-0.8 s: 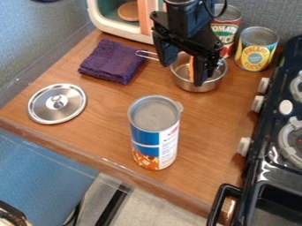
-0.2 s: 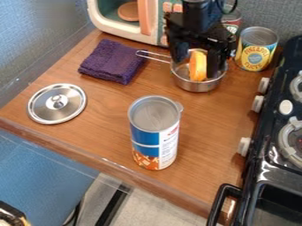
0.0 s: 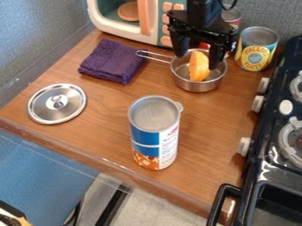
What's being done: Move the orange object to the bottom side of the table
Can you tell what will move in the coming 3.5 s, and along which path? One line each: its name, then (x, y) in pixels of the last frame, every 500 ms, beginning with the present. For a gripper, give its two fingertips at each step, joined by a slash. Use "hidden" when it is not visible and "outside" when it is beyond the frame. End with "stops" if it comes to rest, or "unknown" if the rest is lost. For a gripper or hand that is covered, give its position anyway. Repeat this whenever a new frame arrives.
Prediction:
orange fruit half: (199, 66) (197, 65) (196, 65) (198, 59) (208, 34) (151, 54) (107, 80) (91, 101)
black robot gripper: (180, 56)/(213, 68) (177, 62)/(210, 70) (179, 66)/(208, 71) (186, 64)/(210, 67) (194, 42)/(220, 43) (137, 57)/(165, 62) (94, 83)/(121, 89) (80, 105)/(105, 110)

